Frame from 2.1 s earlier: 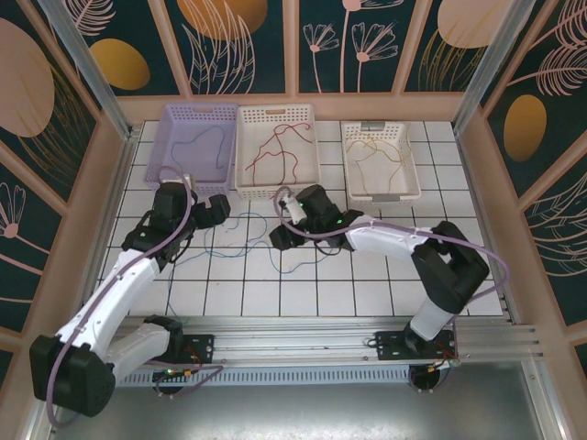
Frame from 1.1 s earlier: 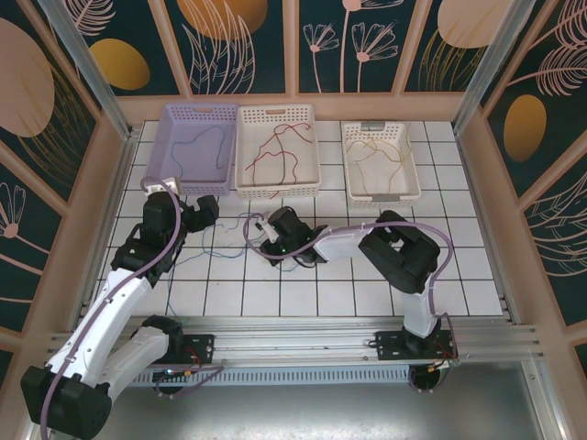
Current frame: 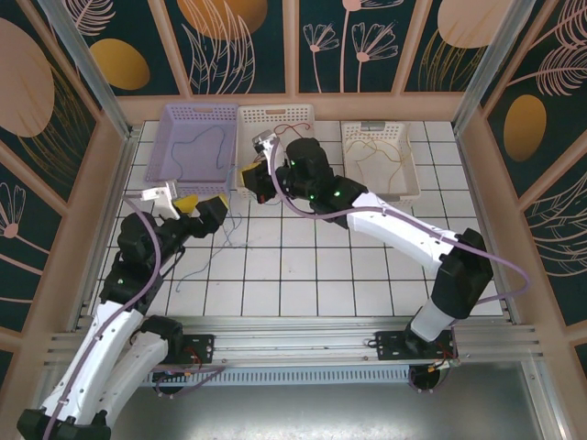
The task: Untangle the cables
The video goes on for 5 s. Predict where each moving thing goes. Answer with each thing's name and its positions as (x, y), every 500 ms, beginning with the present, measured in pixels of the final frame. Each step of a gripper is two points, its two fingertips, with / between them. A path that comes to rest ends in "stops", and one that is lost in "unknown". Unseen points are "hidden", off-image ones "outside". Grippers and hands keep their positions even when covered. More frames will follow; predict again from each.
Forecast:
thin blue cable: (242, 199) (244, 207) (243, 213) (227, 194) (205, 140) (206, 122) (206, 123) (207, 124) (187, 88) (182, 94) (180, 122)
thin blue cable: (216, 247) (224, 247) (225, 258) (217, 244) (205, 190) (225, 178) (223, 196) (220, 214) (237, 228) (262, 234) (279, 214)
robot's left gripper: (197, 197)/(223, 195) (225, 190)/(237, 191) (230, 188)/(230, 188) (212, 158)/(212, 158) (179, 81)/(179, 81) (190, 73)/(190, 73) (192, 72)/(192, 72) (192, 72)/(192, 72) (181, 64)/(181, 64) (151, 37)/(151, 37) (163, 71)/(163, 71)
robot's right gripper: (241, 174)/(241, 174) (236, 184)/(236, 184) (236, 187)/(236, 187) (268, 197)/(278, 192) (260, 230)/(270, 221) (246, 220)/(257, 209) (238, 209)/(249, 198) (219, 210)/(226, 200) (229, 211)/(229, 210) (265, 236)/(265, 236) (278, 207)/(279, 207)

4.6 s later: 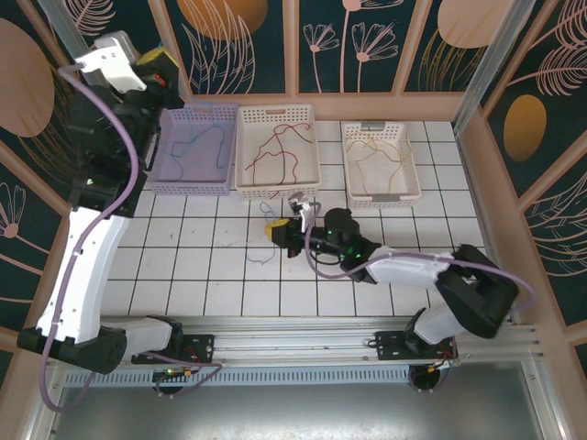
thin blue cable: (183, 101) (182, 124) (192, 137) (195, 145) (199, 146) stops
thin blue cable: (268, 234) (281, 212) (288, 200) (289, 207) (282, 184) (256, 141) (227, 115) (225, 127) (217, 144) (213, 157) (206, 167)
robot's left gripper: (162, 49)/(162, 49) (168, 74)/(168, 74) (181, 103)/(181, 103) (191, 129)/(191, 129) (180, 139)/(201, 126) (128, 121)/(155, 98) (121, 201)/(148, 179) (130, 218)/(158, 197) stops
robot's right gripper: (267, 228)/(267, 228) (280, 202)/(280, 202) (287, 194)/(287, 194) (286, 207)/(286, 207) (274, 193)/(274, 193) (242, 119)/(242, 119) (216, 78)/(216, 77) (211, 104)/(211, 104) (201, 121)/(201, 121) (206, 148)/(206, 148) (203, 159)/(203, 159)

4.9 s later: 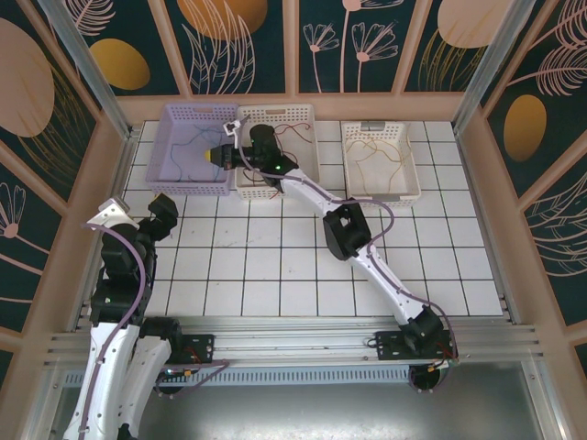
thin blue cable: (207, 166) (202, 170) (196, 161) (196, 162) (196, 162) (197, 162) (200, 163) stops
robot's left gripper: (131, 216)/(160, 196) (132, 216)/(160, 196) (139, 215)/(169, 196) (157, 188)/(188, 172) (201, 157)/(227, 154) (212, 162)/(226, 162) (206, 167)/(223, 165) (197, 173)/(212, 171) (179, 164)/(201, 157) (184, 155)/(199, 150) (186, 154)/(198, 150)
robot's right gripper: (205, 154)/(206, 154) (197, 168)/(206, 166) (194, 126)/(207, 121) (242, 147)/(262, 139) (294, 165)/(317, 156) (309, 178)/(333, 169) (309, 180)/(332, 171) (307, 182)/(330, 173) (302, 187)/(324, 177) (297, 191)/(319, 181) (295, 195)/(316, 184)

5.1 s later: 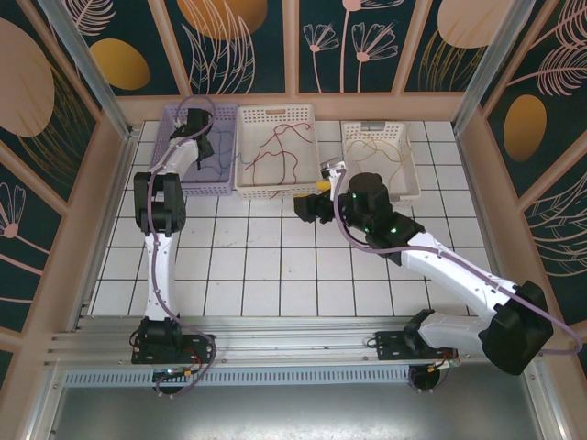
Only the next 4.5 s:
thin blue cable: (202, 163) (202, 163) (203, 153) (196, 140) (186, 139) (186, 151) (188, 159) stops
robot's left gripper: (185, 156)/(198, 152) (187, 152)/(187, 152) (182, 127)/(182, 127) (173, 100)/(173, 100) (156, 81)/(156, 81) (176, 108)/(176, 108) (194, 145)/(203, 138) (183, 145)/(209, 129) (155, 188)/(184, 172) (147, 207)/(179, 194)
robot's right gripper: (295, 197)/(317, 185) (295, 198)/(317, 186) (295, 199)/(316, 187) (294, 199)/(315, 188) (292, 201)/(313, 189) (287, 203)/(308, 192) (290, 201)/(313, 190) (316, 182)/(342, 178) (402, 188)/(432, 204) (413, 207)/(443, 221)

